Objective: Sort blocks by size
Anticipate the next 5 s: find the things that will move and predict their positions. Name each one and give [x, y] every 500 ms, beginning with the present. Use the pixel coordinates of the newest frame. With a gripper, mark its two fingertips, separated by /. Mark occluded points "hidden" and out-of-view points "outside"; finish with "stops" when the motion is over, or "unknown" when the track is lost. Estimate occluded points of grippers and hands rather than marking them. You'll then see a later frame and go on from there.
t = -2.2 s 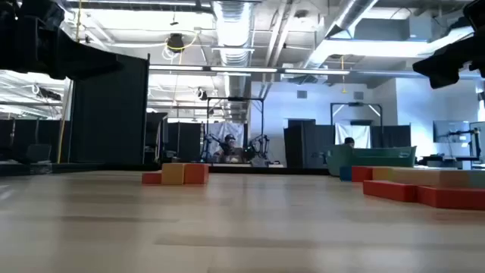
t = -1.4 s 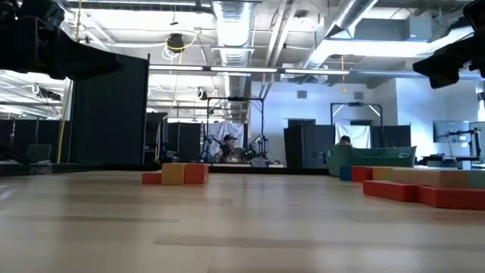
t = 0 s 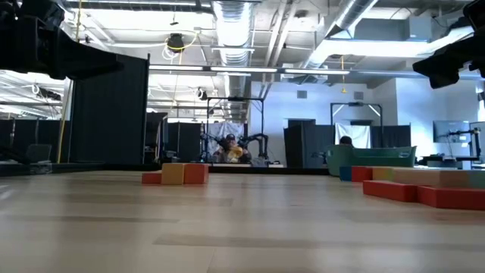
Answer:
flat red block: [153, 178] [153, 178] [153, 178] [153, 178] [153, 178] [153, 178] [153, 178] [152, 178] [149, 178] [145, 178] [140, 178]
yellow cube: [173, 174] [173, 174] [173, 174] [173, 174] [173, 174] [173, 174] [173, 174] [174, 174] [179, 174] [184, 174] [189, 174]
red-orange cube: [196, 174] [196, 174] [196, 174] [196, 174] [196, 174] [196, 174] [196, 174] [197, 174] [202, 174] [207, 174] [211, 174]
robot's left gripper: [122, 69]/[115, 65] [122, 69]/[115, 65] [122, 69]/[115, 65] [122, 69]/[115, 65] [122, 56]/[116, 42] [121, 45]/[116, 28] [125, 31]/[114, 17] [158, 98]/[142, 106] [169, 151]/[151, 154] [160, 181]/[140, 185] [125, 174]/[97, 174]

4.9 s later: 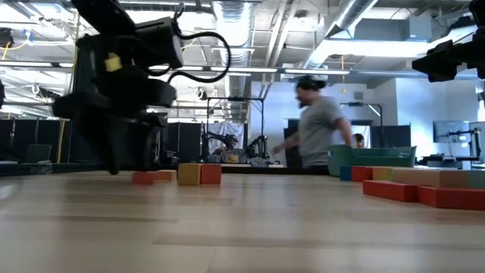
flat red block: [142, 178] [132, 178] [122, 178] [117, 178] hidden hidden hidden hidden hidden hidden hidden
robot's left gripper: [130, 178]/[103, 179] [140, 159]/[108, 162] [142, 172]/[106, 179] [126, 180]/[100, 185] [121, 180]/[105, 183] [98, 104]/[79, 99] outside outside outside outside [130, 92]/[115, 95]

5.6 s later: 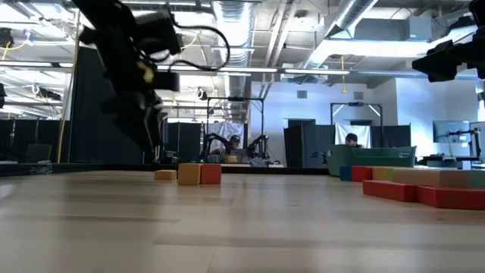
flat tan block: [165, 175] [166, 175] [166, 175] [167, 175] [121, 138] [89, 89] hidden hidden hidden hidden hidden
robot's left gripper: [160, 145]/[151, 153] [165, 169]/[156, 179] [167, 185]/[158, 190] [166, 187]/[158, 190] [140, 145]/[124, 140] [52, 83]/[5, 51] outside outside outside outside outside
robot's right gripper: [448, 54]/[411, 65] [448, 54]/[411, 65] [448, 54]/[411, 65] [448, 54]/[411, 65] [448, 54]/[411, 65] [448, 54]/[411, 65] [448, 54]/[411, 65] [448, 54]/[411, 65] [448, 54]/[411, 65] [445, 50]/[409, 54] outside/[397, 20]

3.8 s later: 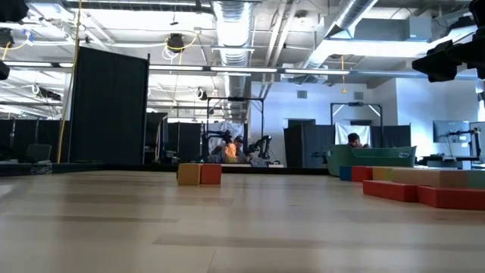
long flat red block: [390, 190] [390, 190] [390, 190] [390, 190] [390, 190] [390, 190] [390, 190] [390, 190] [376, 191] [348, 191] [348, 191]
robot's left gripper: outside outside outside [35, 55]/outside [120, 54]/[72, 21] [143, 81]/[103, 62] [165, 110]/[123, 103] [180, 109]/[145, 105] [191, 105]/[160, 102] [215, 75]/[184, 70] [258, 116]/[228, 120]
robot's right gripper: [448, 54]/[411, 65] [445, 52]/[410, 56] [438, 6]/[405, 28] outside/[383, 18] [364, 25]/[342, 42] [388, 75]/[348, 87] [448, 152]/[388, 151] [417, 179]/[390, 173] [382, 189]/[368, 185] [355, 151]/[344, 150] [431, 87]/[410, 95]

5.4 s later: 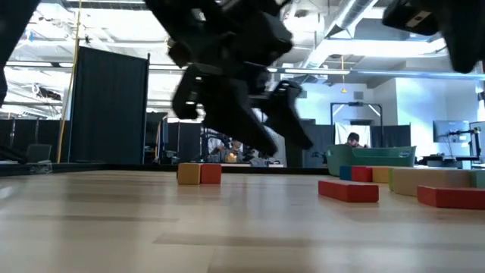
long flat red block: [348, 191] [348, 191] [347, 192] [334, 192] [245, 130] [143, 56] [48, 25] hidden hidden hidden hidden
long flat red block: [456, 198] [456, 198] [456, 198] [456, 198] [456, 198] [456, 198] [456, 198] [456, 198] [449, 198] [432, 197] [411, 195]
robot's left gripper: [308, 147]/[276, 154] [357, 178]/[324, 189] [341, 198]/[311, 206] [319, 205]/[302, 208] [231, 141]/[212, 136] [141, 67]/[117, 55] [42, 22]/outside outside outside outside outside
robot's right gripper: outside/[467, 72] outside outside outside outside [480, 117]/[456, 118] [459, 168]/[436, 164] [443, 185]/[422, 181] [453, 196]/[431, 192] [360, 182]/[349, 181] [313, 171]/[307, 171]

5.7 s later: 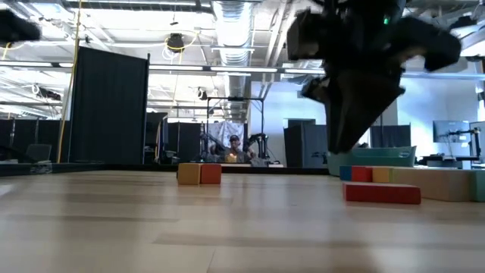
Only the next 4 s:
long flat red block: [382, 193] [382, 193] [382, 193] [382, 193] [382, 193] [382, 193] [383, 193] [351, 184] [269, 160]
robot's left gripper: outside [119, 33]/[65, 15] [214, 54]/[193, 47] [247, 102]/[232, 102] [293, 142]/[285, 146] [340, 182]/[337, 189] [360, 192]/[361, 198] [357, 195]/[356, 199] [276, 174]/[266, 177]
robot's right gripper: [343, 152]/[333, 153] [393, 130]/[377, 132] [425, 94]/[407, 97] [448, 21]/[412, 42] [469, 20]/[428, 42] [481, 18]/[437, 41] outside/[448, 37] outside/[447, 37] outside/[445, 37]

